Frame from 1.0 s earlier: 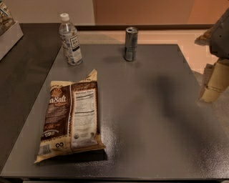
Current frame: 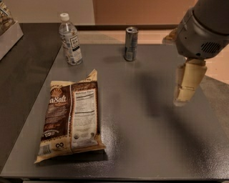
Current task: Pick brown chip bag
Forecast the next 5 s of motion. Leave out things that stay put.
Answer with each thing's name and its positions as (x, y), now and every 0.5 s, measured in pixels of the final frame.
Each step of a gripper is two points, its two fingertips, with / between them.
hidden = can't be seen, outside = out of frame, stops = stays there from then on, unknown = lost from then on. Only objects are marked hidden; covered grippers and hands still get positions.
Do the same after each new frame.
brown chip bag: (71, 118) (71, 118) (71, 118) (71, 118) (71, 118) (71, 118) (69, 117) (66, 116) (69, 113) (72, 106) (76, 92)
robot gripper with tan fingers: (163, 42)/(179, 104) (131, 45)/(154, 107) (102, 52)/(135, 113) (77, 63)/(121, 118) (58, 78)/(113, 120) (52, 92)/(111, 120) (56, 100)/(102, 117) (64, 105)/(89, 112) (69, 103)/(85, 107) (73, 94)/(84, 99) (74, 82)/(82, 88)

